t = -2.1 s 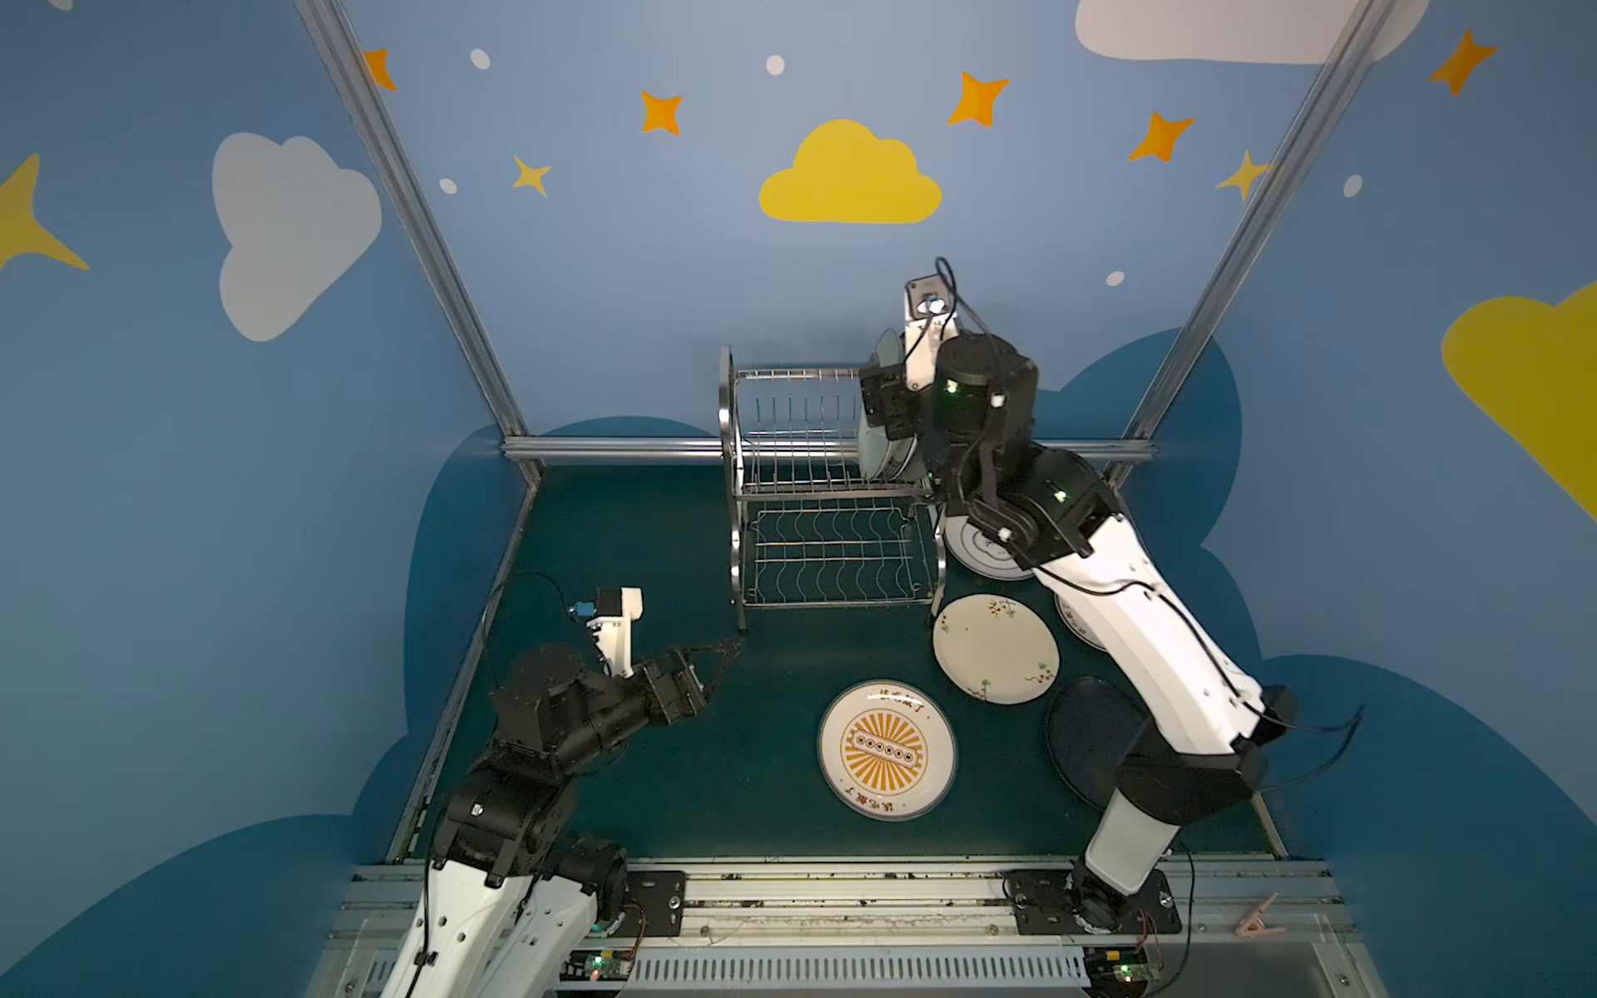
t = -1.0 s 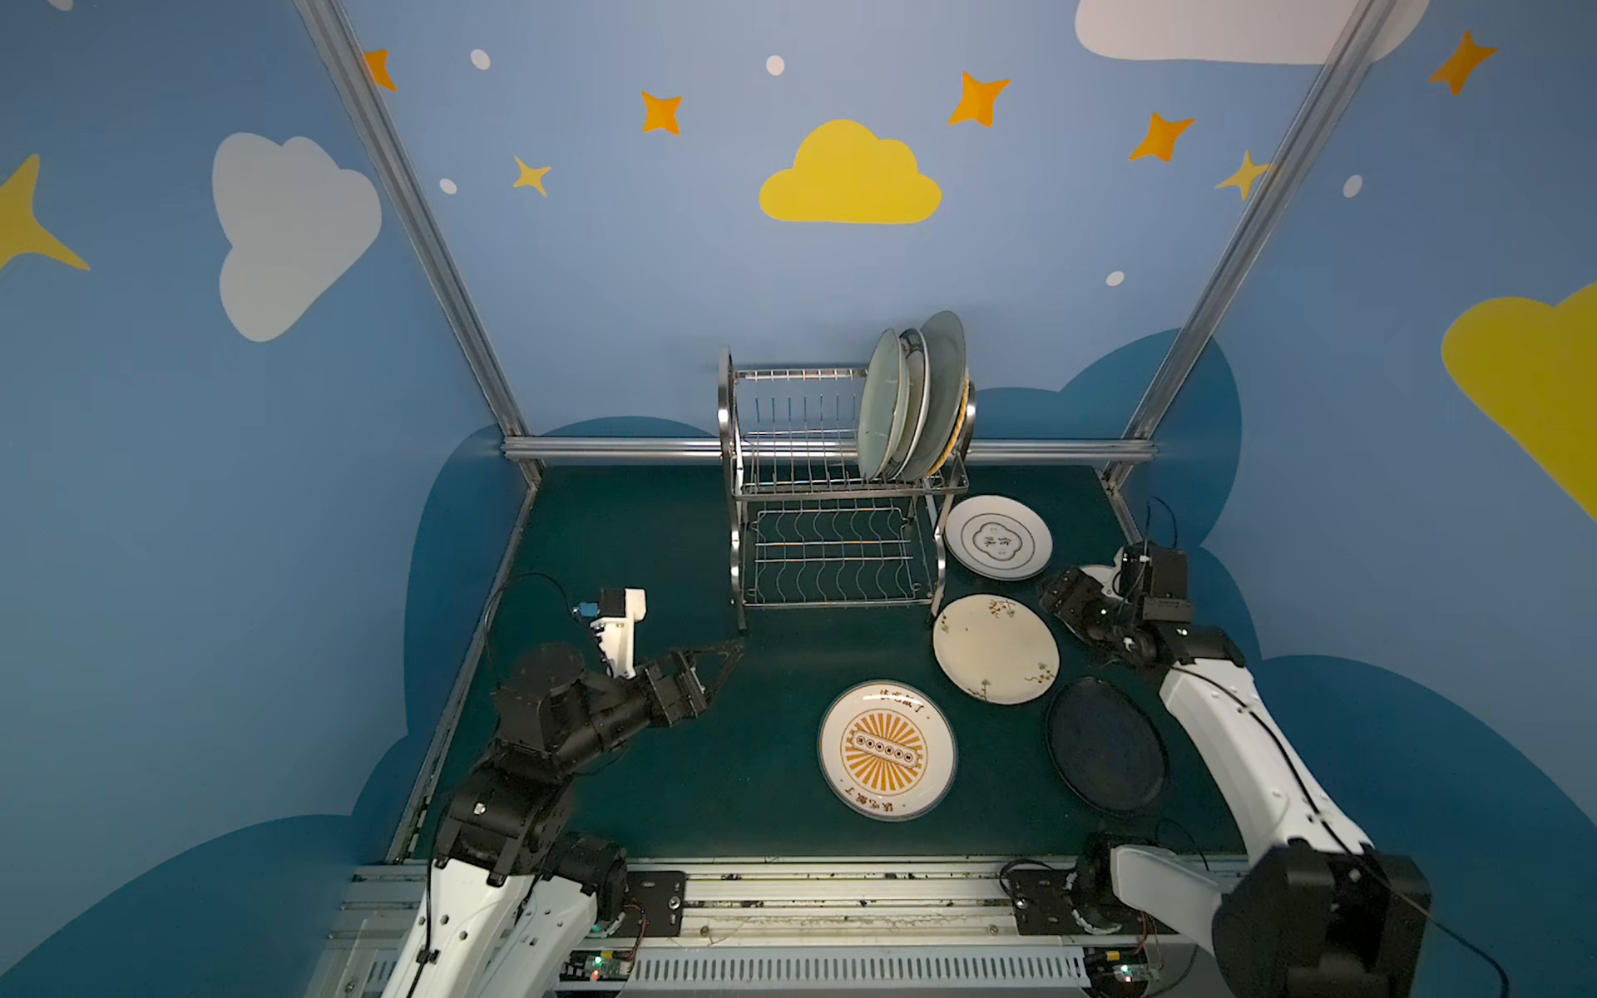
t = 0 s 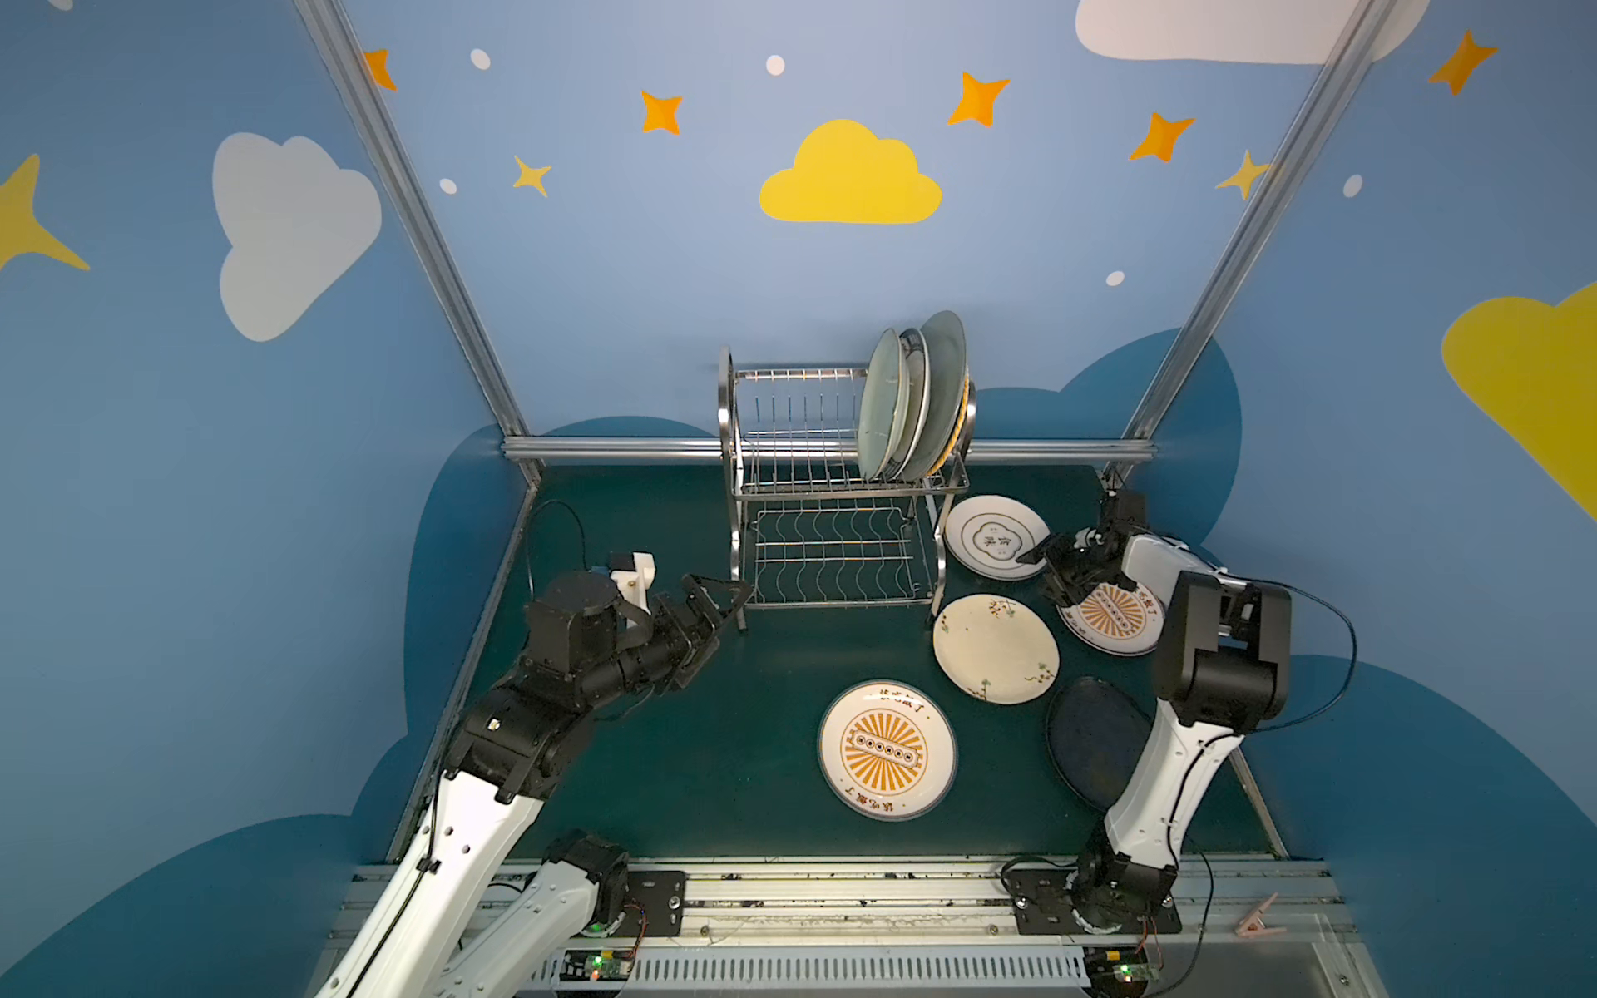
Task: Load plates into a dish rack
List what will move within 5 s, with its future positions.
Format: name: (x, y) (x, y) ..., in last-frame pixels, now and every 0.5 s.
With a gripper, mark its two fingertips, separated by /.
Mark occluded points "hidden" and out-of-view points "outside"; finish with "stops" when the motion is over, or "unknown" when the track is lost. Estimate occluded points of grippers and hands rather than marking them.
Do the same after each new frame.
white plate with dark rim and emblem: (998, 536) (998, 536) (998, 536) (998, 532) (1005, 532) (1032, 545) (1059, 557) (1032, 585) (979, 621) (963, 624) (956, 625)
robot's left gripper: (719, 631)/(752, 590) (728, 628)/(757, 576) (741, 623)/(771, 571) (746, 621)/(776, 569) (734, 626)/(763, 576) (716, 663)/(749, 619) (702, 665)/(743, 637) (740, 660)/(783, 644) (814, 654)/(868, 687) (892, 649)/(924, 717) (921, 663)/(933, 706)
robot's right gripper: (1021, 559)/(1039, 586) (1025, 560)/(1039, 584) (1026, 552)/(1033, 569) (1027, 551)/(1028, 552) (1041, 563)/(1041, 564) (1080, 556)/(1081, 557) (1107, 590)/(1107, 591) (1076, 629)/(1076, 629) (1034, 651)/(1034, 651) (1015, 648)/(1016, 649) (1008, 650)/(1008, 651)

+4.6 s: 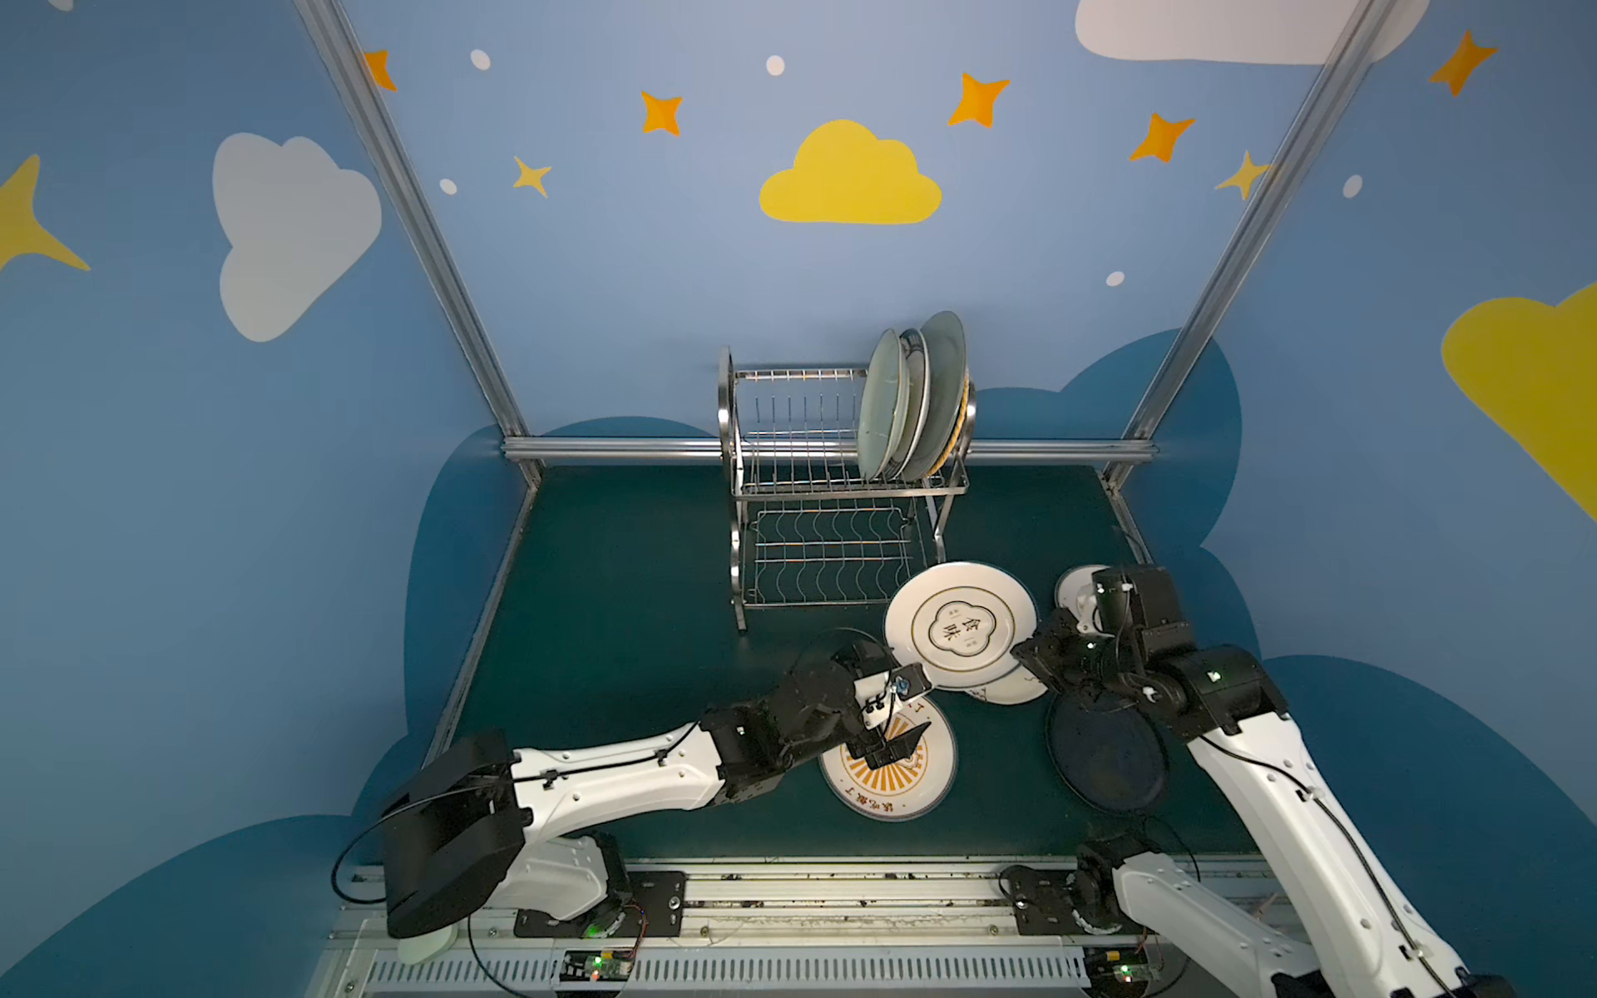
white plate with dark rim and emblem: (961, 624) (955, 626) (953, 628) (943, 636) (914, 632) (853, 589) (791, 546) (826, 447) (849, 401) stops
robot's left gripper: (897, 651)/(926, 719) (925, 664)/(936, 704) (945, 664)/(952, 690) (954, 688)/(954, 691) (928, 685)/(928, 687) (854, 674)/(855, 676) (801, 576)/(802, 577) (841, 462)/(843, 462) (859, 398)/(861, 398) stops
robot's right gripper: (1015, 648)/(1015, 649) (1007, 651)/(1007, 651) (1007, 652)/(1007, 652) (1007, 654)/(1008, 654) (988, 583)/(1031, 621) (991, 569)/(1040, 589) (955, 594)/(995, 594) (930, 633)/(964, 612) (925, 658)/(957, 624) (912, 665)/(946, 628) (907, 668)/(942, 630)

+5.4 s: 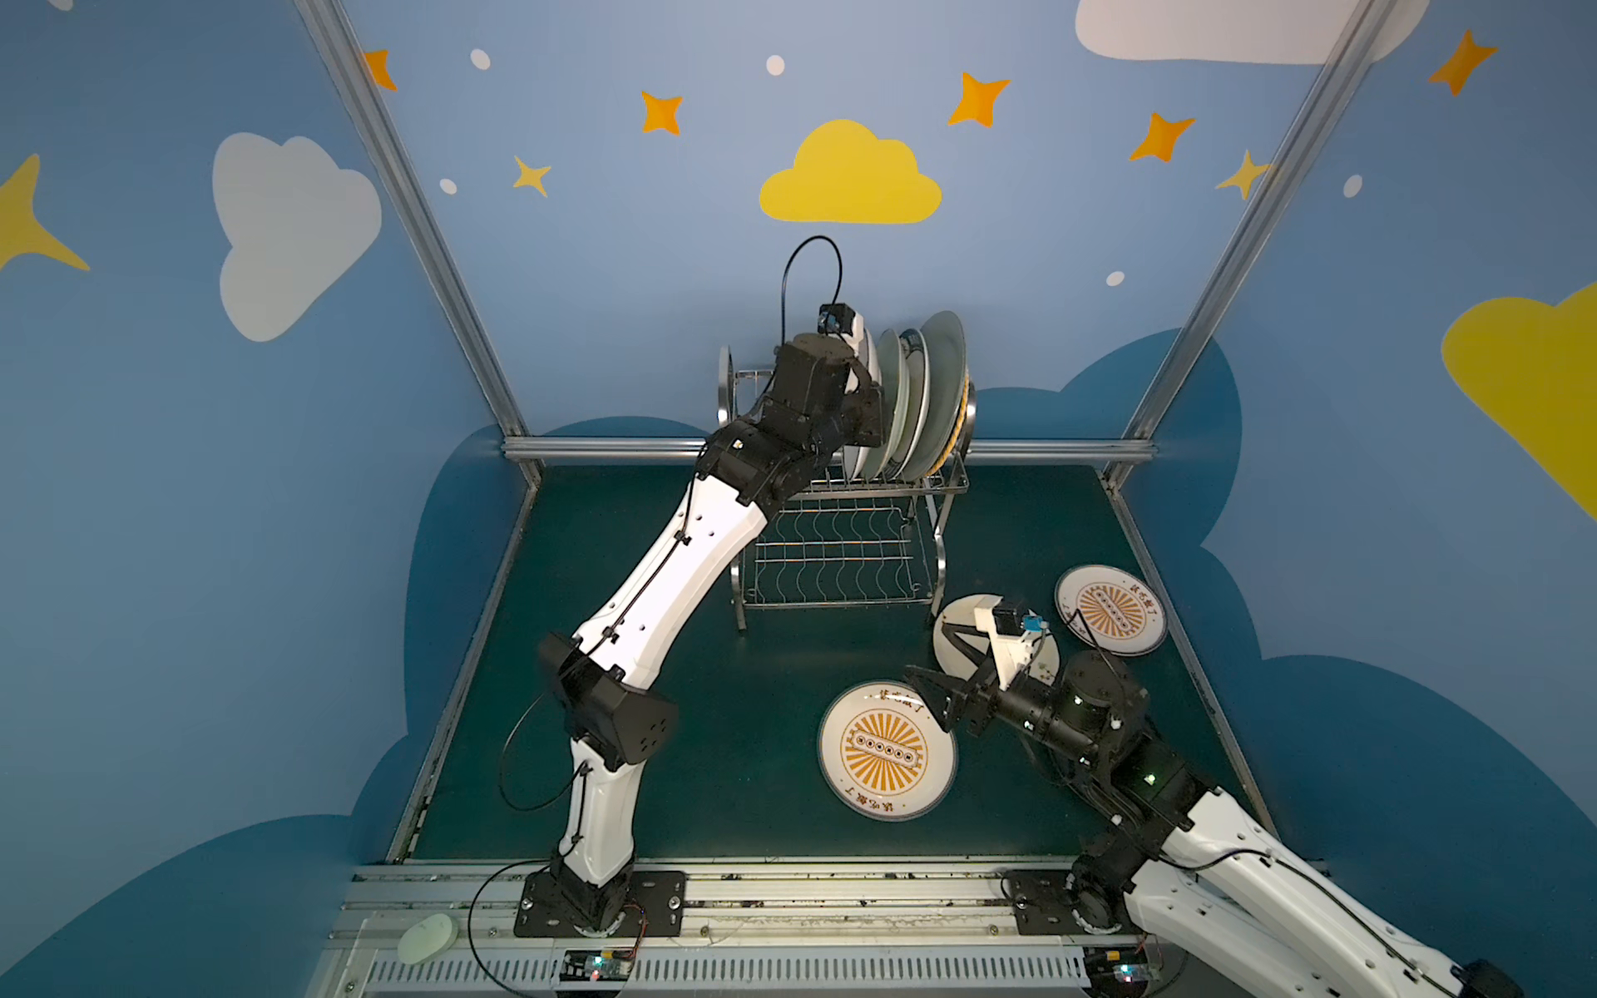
robot's left gripper: (865, 388)/(878, 390) (860, 397)/(885, 400) (857, 382)/(888, 384) (848, 378)/(880, 379) (837, 369)/(872, 368) (837, 365)/(877, 362) (788, 443)/(852, 444) (730, 585)/(785, 596) (716, 672)/(767, 689) stops
robot's right gripper: (905, 668)/(941, 631) (904, 667)/(941, 631) (904, 668)/(940, 632) (904, 666)/(941, 630) (904, 666)/(941, 630) (904, 668)/(941, 632) (912, 660)/(953, 627) (948, 639)/(999, 624) (990, 672)/(1037, 696) (992, 682)/(1027, 722) (1010, 668)/(1033, 709)

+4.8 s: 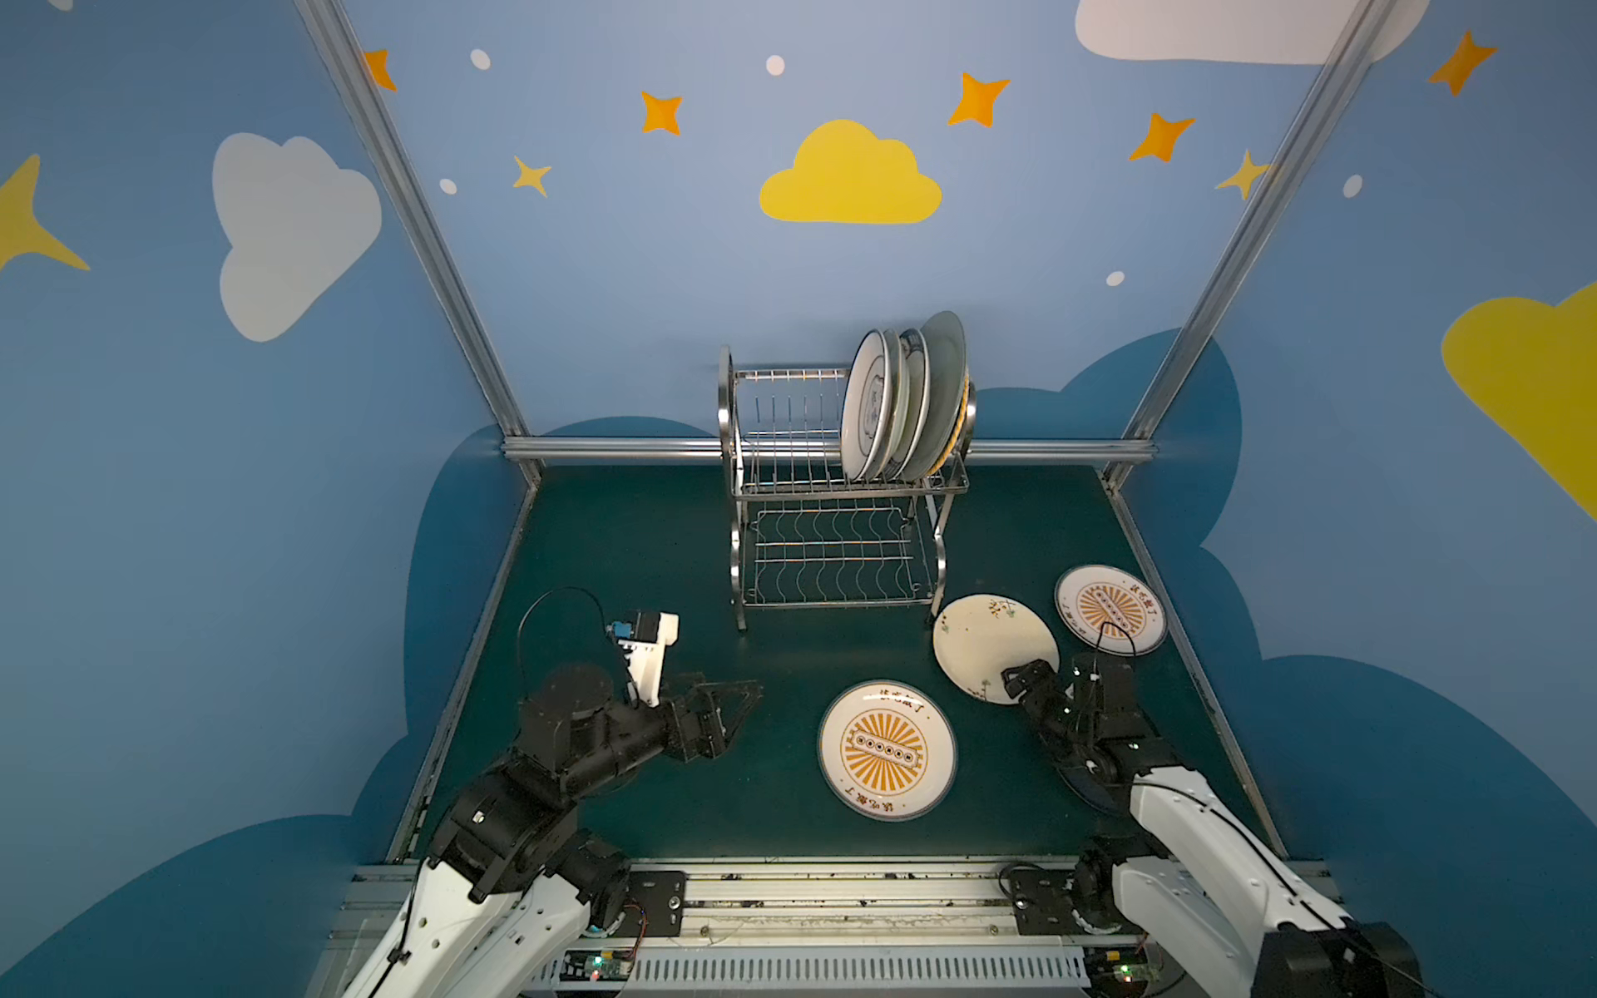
cream floral plate: (996, 649) (996, 649) (996, 642) (996, 619) (999, 611) (1016, 621) (1046, 605) (1047, 597) (1013, 589) (996, 601) (991, 603)
robot's left gripper: (709, 673)/(759, 690) (707, 673)/(757, 689) (704, 671)/(755, 685) (703, 669)/(753, 682) (699, 665)/(750, 676) (698, 665)/(749, 675) (698, 662)/(747, 672) (728, 649)/(771, 659) (861, 655)/(911, 715) (935, 650)/(952, 715) (963, 634)/(973, 677)
robot's right gripper: (1008, 673)/(1036, 715) (1014, 661)/(1032, 698) (1018, 647)/(1034, 683) (1002, 641)/(1008, 656) (1004, 644)/(1006, 648) (1026, 655)/(1027, 657) (1053, 647)/(1053, 649) (1056, 645)/(1057, 646) (1028, 634)/(1028, 636) (1015, 645)/(1016, 647) (1011, 647)/(1012, 649)

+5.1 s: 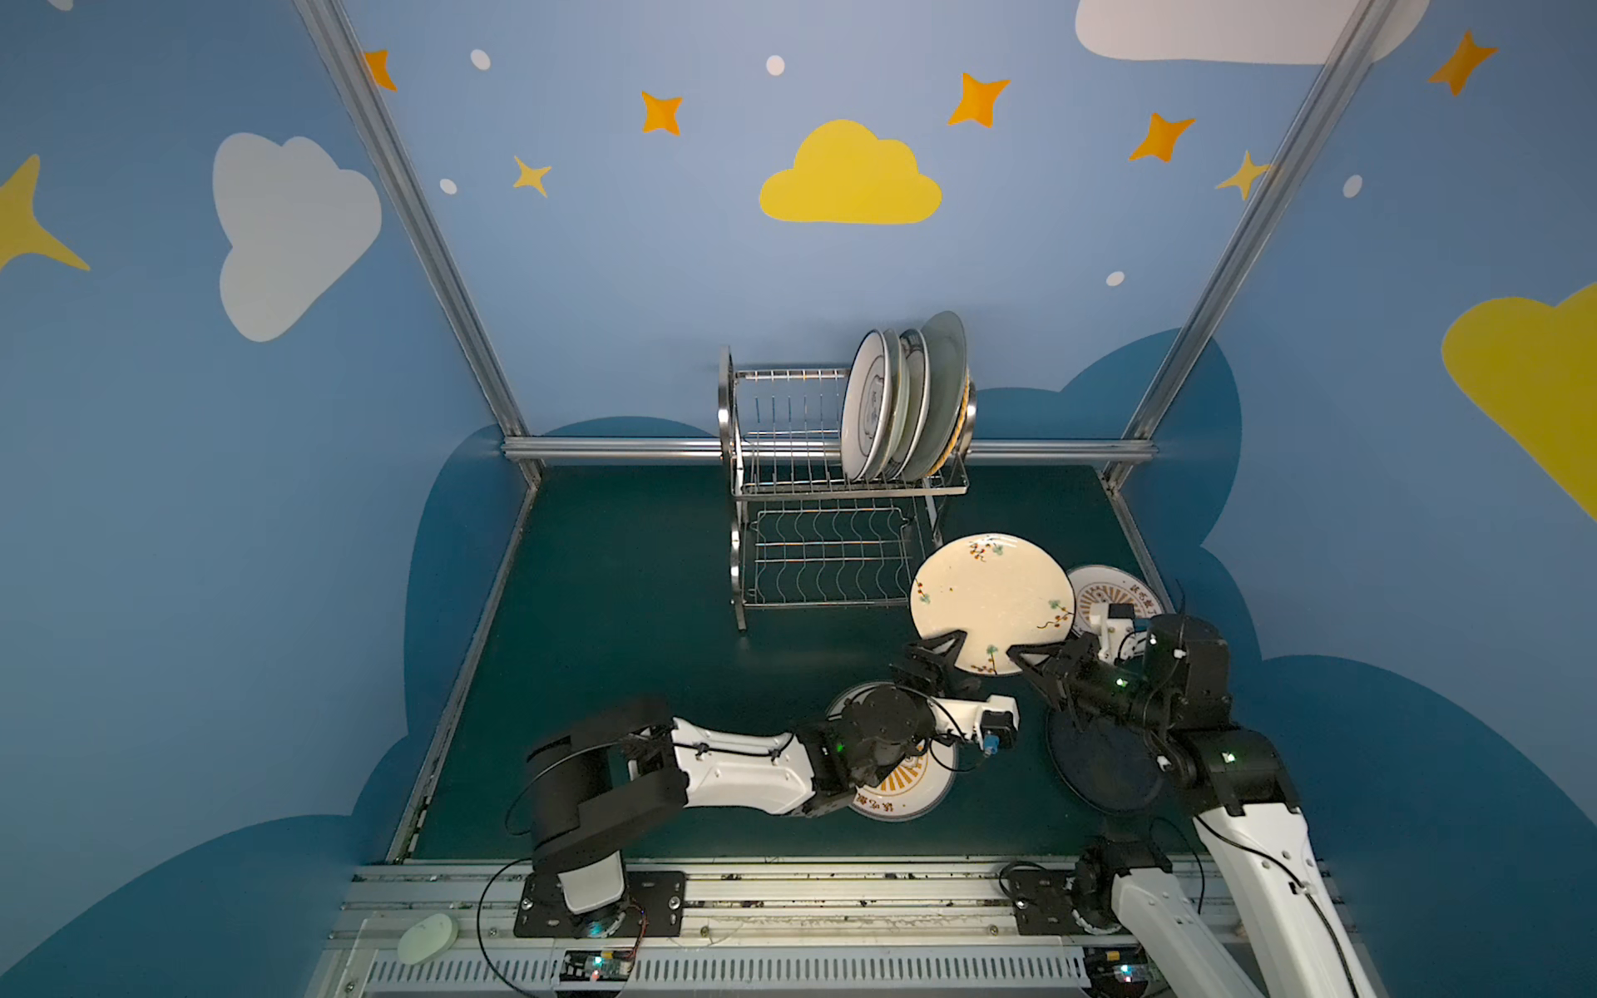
cream floral plate: (991, 604) (991, 611) (988, 619) (928, 641) (849, 615) (800, 546) (802, 485) (822, 431) (830, 404) stops
robot's left gripper: (966, 633)/(975, 674) (964, 627)/(969, 648) (967, 644)/(967, 652) (932, 672)/(933, 678) (848, 648)/(853, 654) (798, 562)/(805, 565) (805, 476)/(812, 478) (821, 398)/(828, 399) (830, 366)/(836, 366) stops
robot's right gripper: (1011, 649)/(1011, 650) (1009, 655)/(1010, 657) (1008, 658)/(1009, 661) (1005, 578)/(1021, 611) (998, 569)/(1020, 592) (959, 588)/(983, 592) (918, 623)/(948, 600) (923, 663)/(956, 627) (921, 670)/(957, 629) stops

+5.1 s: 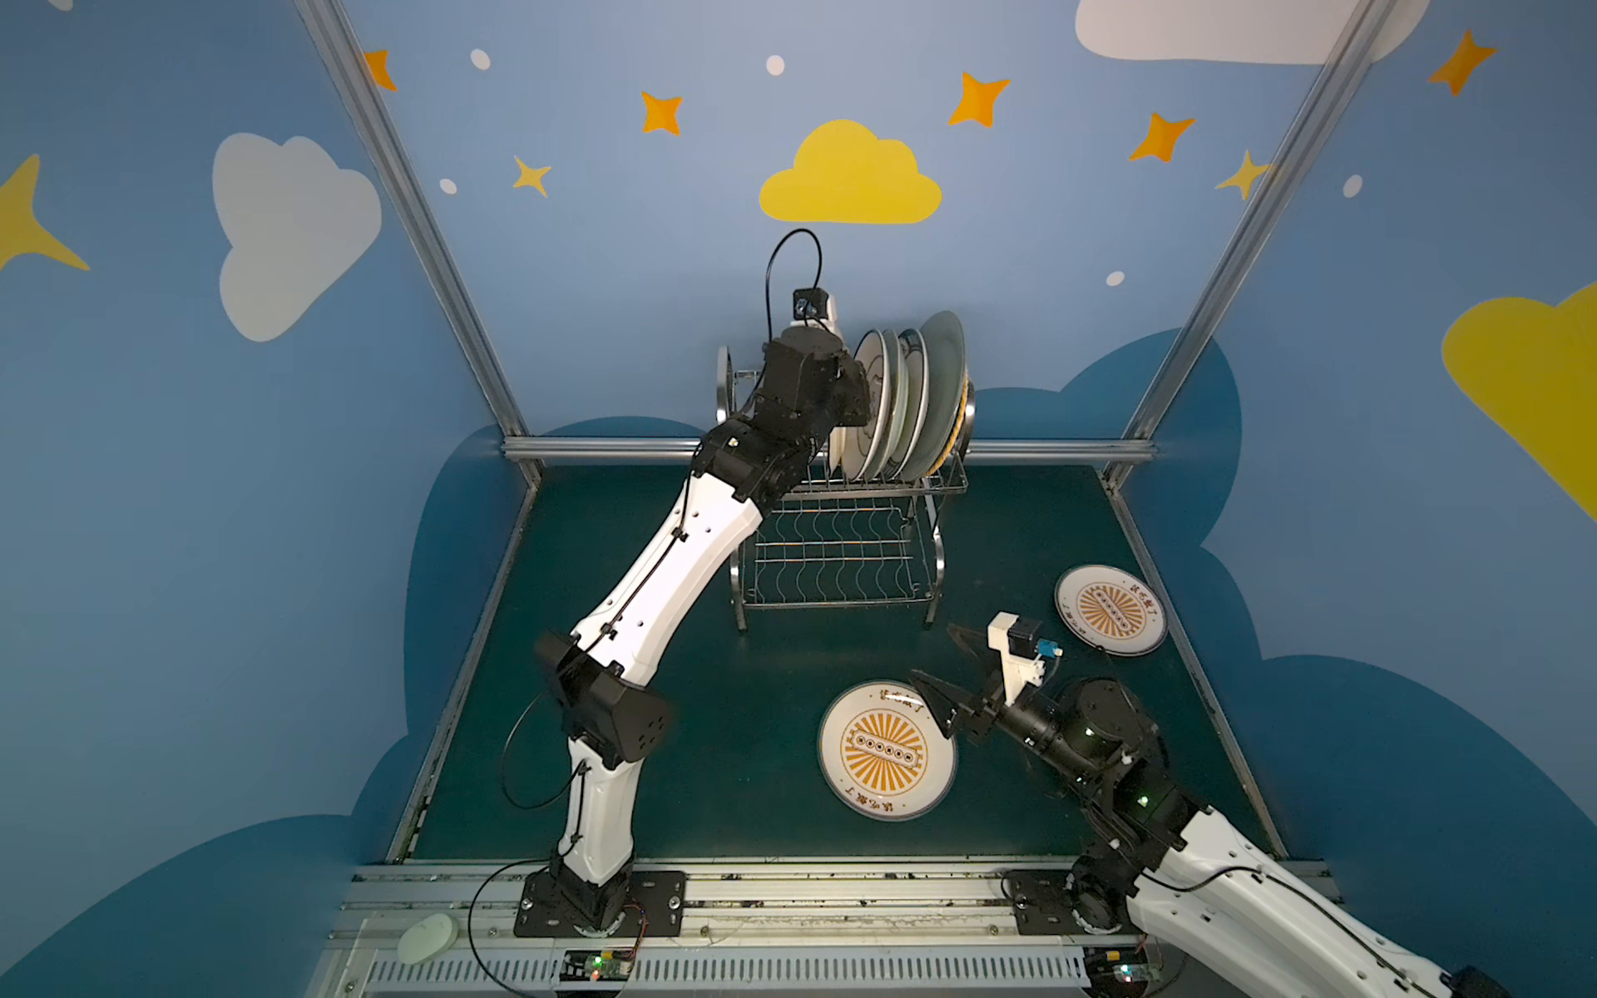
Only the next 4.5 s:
robot's left gripper: (840, 362)/(845, 362) (838, 363)/(844, 363) (838, 354)/(850, 354) (845, 360)/(856, 360) (843, 382)/(857, 383) (836, 380)/(865, 383) (834, 361)/(869, 363) (814, 338)/(849, 336) (766, 428)/(828, 429) (705, 587)/(761, 605)

